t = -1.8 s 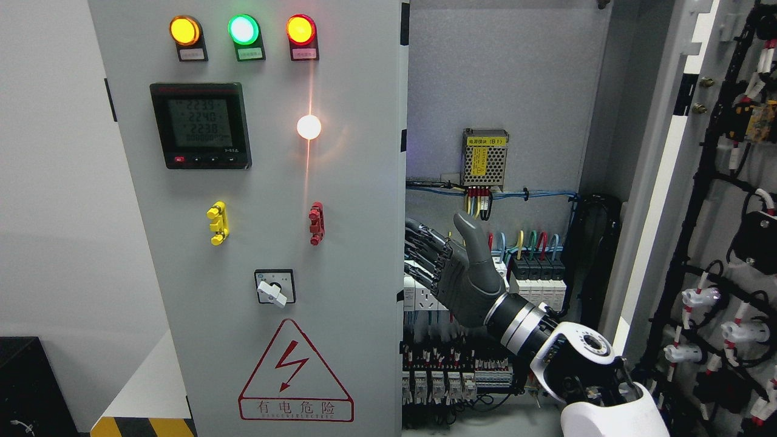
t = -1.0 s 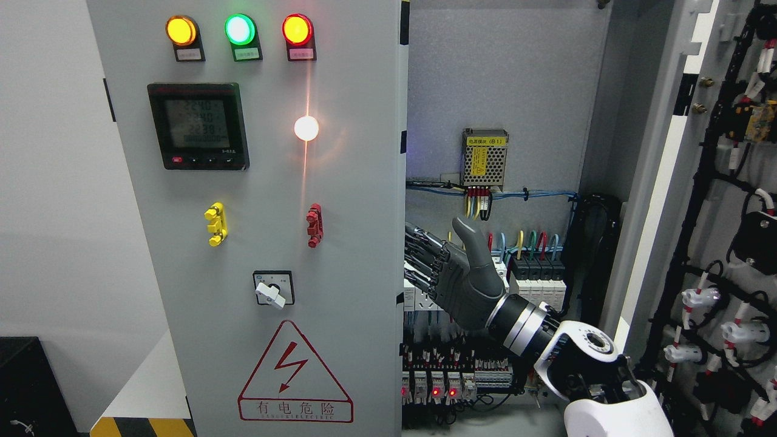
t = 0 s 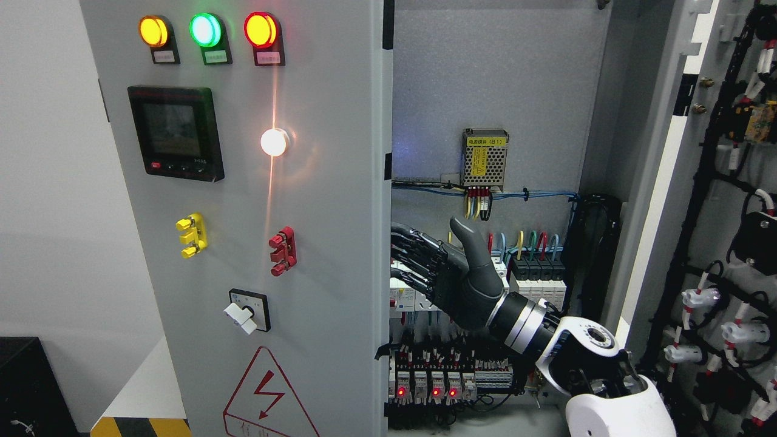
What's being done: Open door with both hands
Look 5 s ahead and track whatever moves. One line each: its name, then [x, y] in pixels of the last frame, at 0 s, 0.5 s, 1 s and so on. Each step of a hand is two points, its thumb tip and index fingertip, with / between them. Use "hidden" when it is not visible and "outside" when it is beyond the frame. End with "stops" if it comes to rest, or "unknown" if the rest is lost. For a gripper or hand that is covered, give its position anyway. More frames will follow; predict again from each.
grey cabinet door with meter and indicator lights: [249, 211] [235, 213] [224, 215] [223, 215] [222, 215] [222, 215] [219, 215] [213, 215] [206, 216] [191, 217] [164, 218]
right robot hand: [453, 220]/[385, 226] [452, 241]/[375, 245] [451, 260]/[365, 264] [438, 289]/[348, 295] [419, 327]/[336, 334] [402, 354]/[334, 363] [387, 370]/[330, 381] [373, 380]/[318, 392] [358, 390]/[306, 402] [336, 400]/[282, 411] [308, 412]/[244, 421]

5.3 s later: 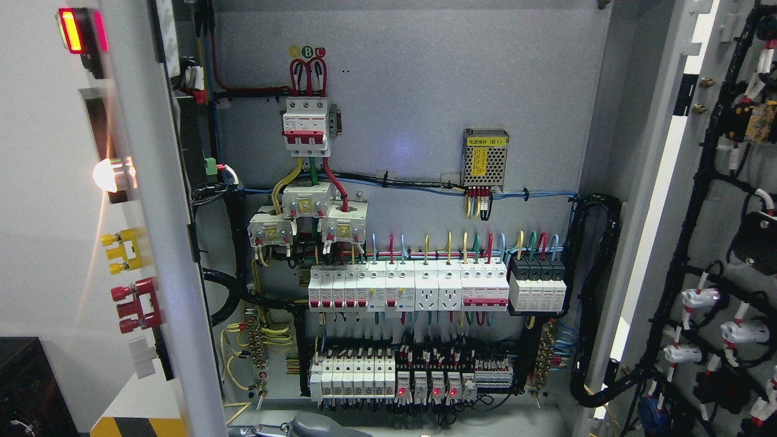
grey cabinet door with meter and indicator lights: [148, 218] [117, 218] [87, 218] [77, 220] stops
right robot hand: [295, 418]/[226, 430] [264, 422]/[204, 436] [234, 423]/[177, 436] [214, 424]/[159, 436] [203, 428]/[150, 436] [265, 414]/[203, 414] [346, 396]/[271, 385] [397, 389]/[334, 380] [427, 391]/[392, 393] [457, 392]/[450, 406] [499, 399]/[497, 415]

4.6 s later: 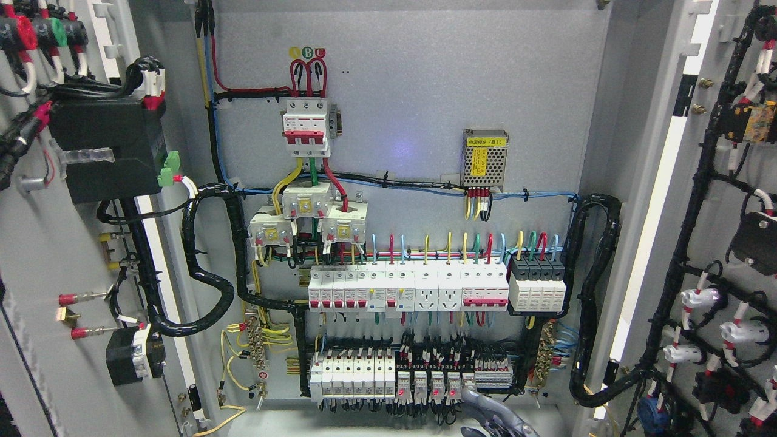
grey cabinet door with meter and indicator lights: [73, 223] [73, 223] [73, 223] [72, 224] [70, 225] [68, 227] [66, 230] [64, 232] stops
left robot hand: outside outside outside outside outside outside [93, 420]/[87, 405] [66, 421]/[62, 402] [28, 426]/[19, 394] outside outside
right robot hand: [464, 392]/[463, 409] [509, 401]/[506, 416] [554, 405]/[550, 419] [592, 396]/[585, 410] [619, 396]/[611, 408] [665, 392]/[650, 395] [712, 389]/[689, 382] [750, 389]/[723, 378] outside outside outside

